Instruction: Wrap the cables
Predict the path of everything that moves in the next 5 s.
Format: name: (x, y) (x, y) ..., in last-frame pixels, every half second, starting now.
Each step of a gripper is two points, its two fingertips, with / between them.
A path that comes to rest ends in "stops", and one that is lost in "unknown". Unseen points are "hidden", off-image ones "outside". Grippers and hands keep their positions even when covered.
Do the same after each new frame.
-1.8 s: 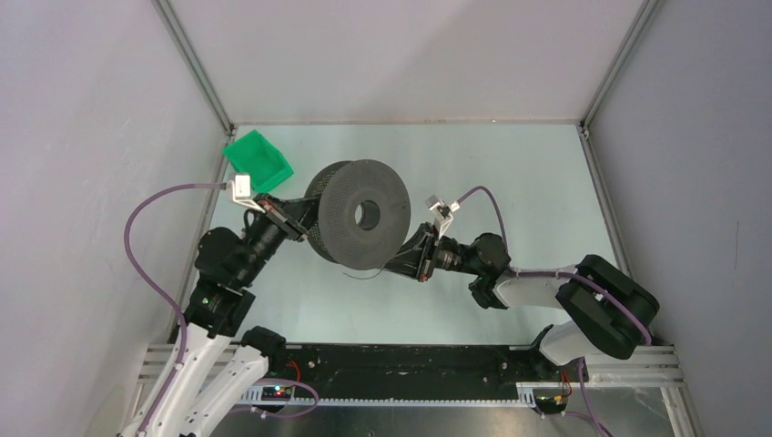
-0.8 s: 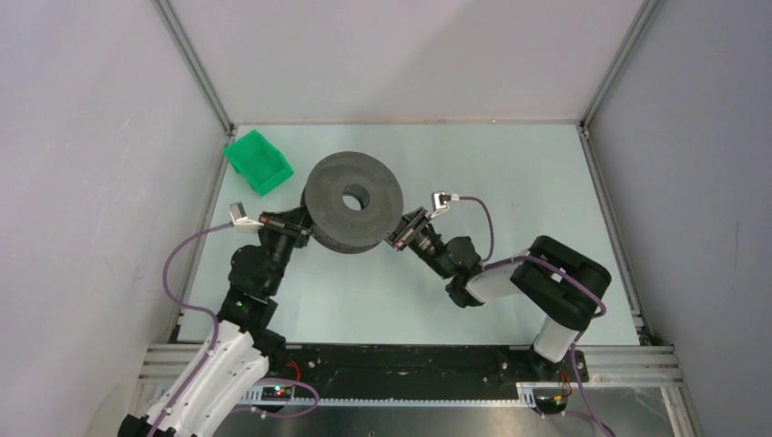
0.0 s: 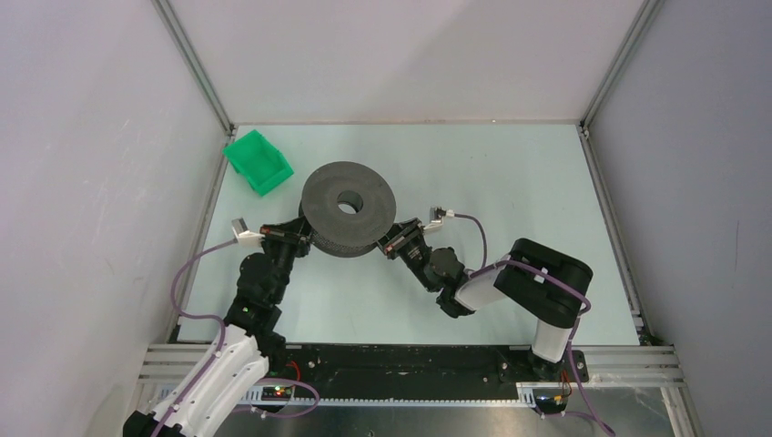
dark gray cable spool: (347, 209) (347, 210) (346, 209) (346, 208) (352, 208) (369, 215) (385, 221) (386, 226) (385, 231) (382, 234) (379, 236)
robot's left gripper: (316, 210)/(316, 210) (315, 211)/(315, 211) (315, 211)/(315, 211) (314, 210)/(314, 210) (318, 208)/(318, 208) (340, 210)/(340, 210) (359, 210)/(359, 210) (363, 216)/(363, 216) (358, 221)/(361, 218) (351, 225)/(356, 220) (344, 229)/(349, 223)
robot's right gripper: (364, 220)/(364, 220) (367, 222)/(367, 223) (370, 224)/(371, 225) (381, 223)/(382, 225) (413, 234)/(414, 235) (435, 235)/(444, 235) (437, 240)/(450, 240) (437, 241)/(451, 241) (436, 242)/(450, 243) (441, 241)/(453, 242) (447, 239)/(458, 242)

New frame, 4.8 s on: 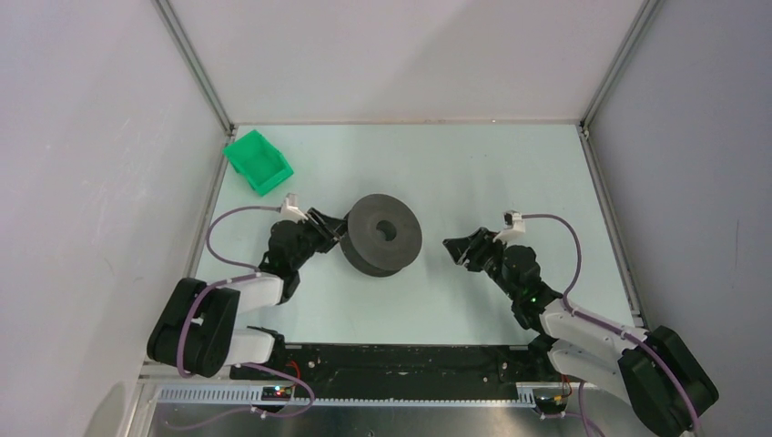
robot's left gripper: (346, 226)/(352, 220) (339, 236)/(344, 230) (328, 239)/(334, 232) (325, 236)/(332, 230) (332, 235)/(339, 229) (335, 238)/(341, 233) (339, 239)/(345, 235) (341, 238)/(346, 234) (342, 238)/(348, 234) (342, 238)/(348, 234) (334, 220)/(340, 216)
robot's right gripper: (445, 240)/(457, 242) (447, 241)/(458, 243) (439, 242)/(447, 244) (430, 227)/(435, 229) (418, 228)/(422, 230) (414, 233)/(414, 233) (410, 242)/(410, 242) (406, 241)/(406, 241) (405, 243)/(405, 243) (421, 241)/(422, 243) (442, 229)/(443, 230)

